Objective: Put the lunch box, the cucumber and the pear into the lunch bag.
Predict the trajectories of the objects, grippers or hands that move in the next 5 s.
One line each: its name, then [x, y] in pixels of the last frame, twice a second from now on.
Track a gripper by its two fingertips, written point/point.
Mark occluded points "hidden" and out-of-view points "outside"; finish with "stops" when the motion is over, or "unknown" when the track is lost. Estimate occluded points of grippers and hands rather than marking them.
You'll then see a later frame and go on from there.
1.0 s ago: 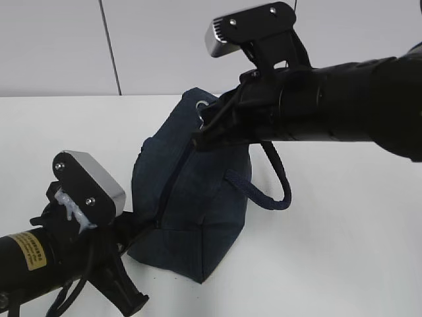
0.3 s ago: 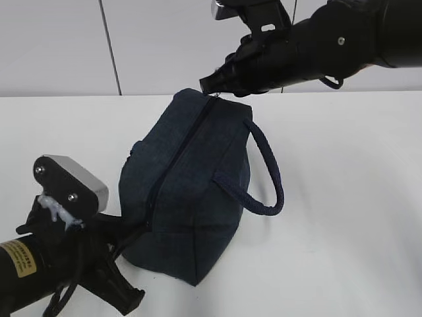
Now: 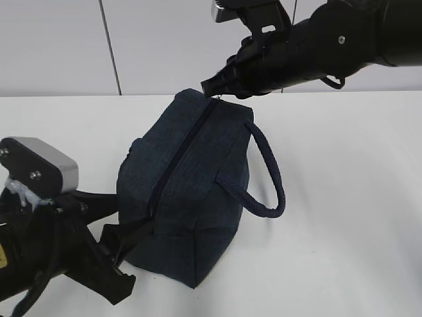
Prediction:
dark blue lunch bag: [188, 188] [188, 188] [188, 188] [188, 188] [186, 188] [185, 186] [183, 183] [181, 179] stops
robot's left gripper: [132, 211]/[152, 227] [95, 160]/[124, 172] [140, 98]/[166, 102] [167, 122]/[189, 126] [182, 127]/[183, 127] [183, 125]/[183, 125] [180, 114]/[180, 114] [157, 99]/[169, 100] [140, 107]/[158, 110] [59, 102]/[81, 108] outside/[3, 128]
robot's right gripper: [224, 84]/[224, 84] [225, 87]/[225, 87] [227, 92]/[227, 92] [228, 94]/[228, 94] [228, 85]/[228, 85] [244, 88]/[244, 88] [255, 117]/[255, 117] [253, 106]/[264, 106] [249, 84]/[274, 82] [290, 93]/[318, 89] [374, 152]/[409, 143]

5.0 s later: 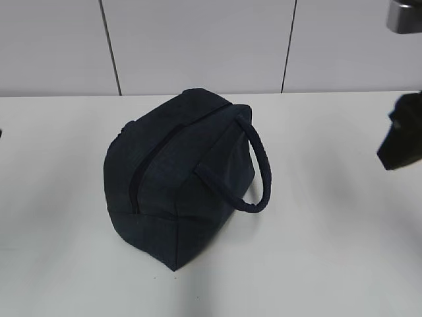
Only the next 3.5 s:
robot's right gripper: [384, 160]/[419, 150] outside outside stops

